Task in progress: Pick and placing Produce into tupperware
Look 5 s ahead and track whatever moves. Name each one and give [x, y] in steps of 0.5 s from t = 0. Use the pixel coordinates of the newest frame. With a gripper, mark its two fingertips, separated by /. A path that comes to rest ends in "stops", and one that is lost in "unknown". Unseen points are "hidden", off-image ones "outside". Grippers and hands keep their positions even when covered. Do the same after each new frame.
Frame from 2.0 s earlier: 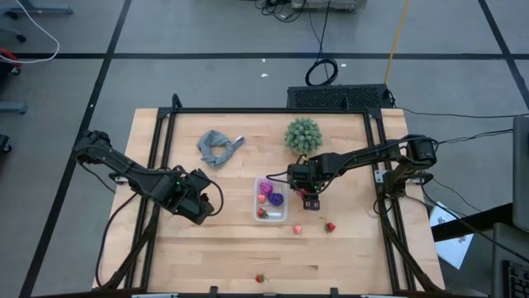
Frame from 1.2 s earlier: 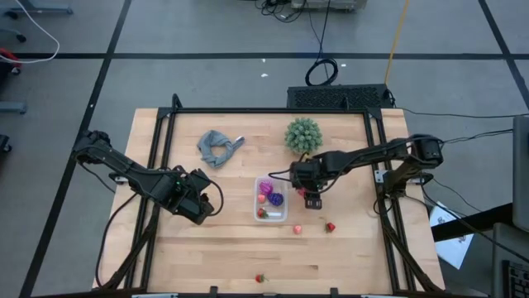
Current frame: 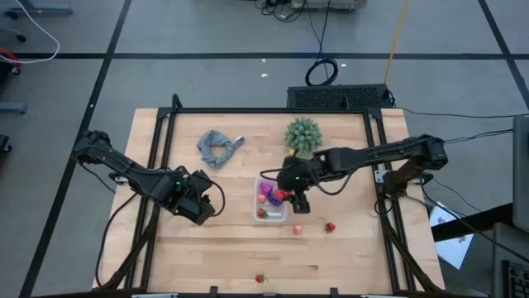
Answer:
large red toy fruit: [282, 193] [276, 195] [271, 197] [271, 197] [272, 196] [273, 195] [274, 194] [274, 192] hidden hidden hidden
robot's right gripper: [282, 199]/[280, 187] [273, 203]/[270, 191] [270, 204]/[268, 192] [273, 205]/[270, 193] [273, 201]/[270, 190] [272, 199]/[270, 188] [272, 199]/[269, 187] stops

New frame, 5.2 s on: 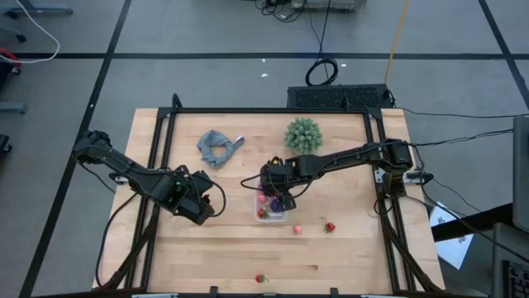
robot's left gripper: [202, 186]/[209, 196] [202, 186]/[209, 196] [203, 186]/[209, 196] [210, 190]/[216, 201] [218, 205]/[222, 216] [217, 198]/[221, 209] [218, 194]/[224, 204] stops
robot's right gripper: [273, 197]/[270, 183] [274, 194]/[270, 180] [284, 199]/[282, 183] [316, 217]/[319, 201] [329, 227]/[331, 211] [335, 224]/[335, 209] [334, 231]/[331, 216] [332, 233]/[329, 217] stops

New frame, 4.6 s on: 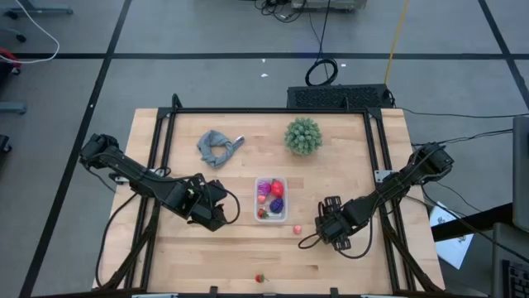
red strawberry: hidden hidden hidden hidden hidden hidden hidden hidden [286, 214] [276, 198] [277, 191]
robot's right gripper: [331, 233]/[328, 219] [331, 231]/[329, 220] [328, 228]/[327, 217] [329, 227]/[328, 217] [330, 228]/[329, 218] [329, 227]/[328, 219] [323, 229]/[322, 222] [306, 227]/[306, 220] [285, 218]/[284, 210] [277, 203]/[276, 195] [276, 191]/[275, 184]

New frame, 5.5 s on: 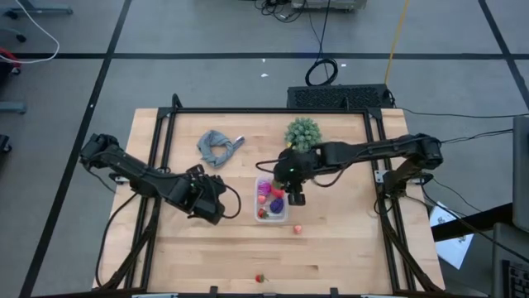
red strawberry: [278, 184] hidden hidden hidden hidden hidden [275, 197] stops
robot's left gripper: [215, 185]/[219, 196] [205, 176]/[210, 187] [205, 176]/[210, 186] [205, 176]/[210, 186] [205, 176]/[210, 186] [205, 176]/[210, 186] [204, 179]/[210, 189] [204, 184]/[209, 194] stops
robot's right gripper: [279, 188]/[279, 181] [282, 197]/[281, 190] [281, 197]/[280, 190] [280, 199]/[279, 192] [279, 201]/[277, 190] [285, 212]/[282, 200] [309, 237]/[307, 223] [304, 236]/[303, 223] [301, 236]/[300, 223] stops

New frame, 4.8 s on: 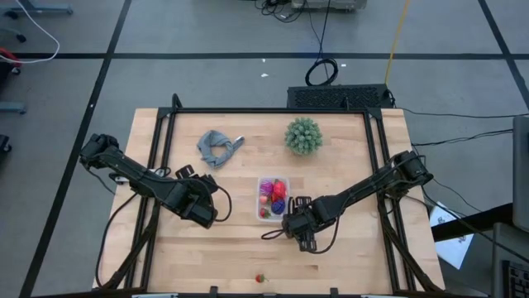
robot's right gripper: [298, 234]/[297, 222] [297, 234]/[297, 222] [297, 234]/[296, 222] [296, 234]/[295, 222] [298, 233]/[297, 221] [298, 231]/[297, 223] [299, 231]/[299, 224] [294, 223]/[294, 216] [271, 204]/[271, 197] [275, 204]/[274, 198] [277, 205]/[276, 199]

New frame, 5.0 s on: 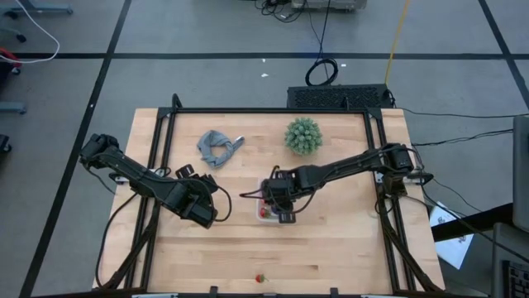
robot's left gripper: [203, 183]/[209, 193] [203, 183]/[209, 193] [203, 183]/[209, 193] [203, 183]/[209, 193] [204, 183]/[209, 193] [229, 198]/[233, 209] [244, 238]/[245, 251] [250, 256]/[250, 269] [255, 270]/[256, 283] [255, 274]/[256, 287] [257, 275]/[257, 288]
robot's right gripper: [277, 205]/[276, 199] [277, 207]/[277, 201] [277, 207]/[276, 200] [275, 209]/[273, 198] [272, 203]/[270, 192] [302, 204]/[301, 192] [307, 207]/[305, 195] stops

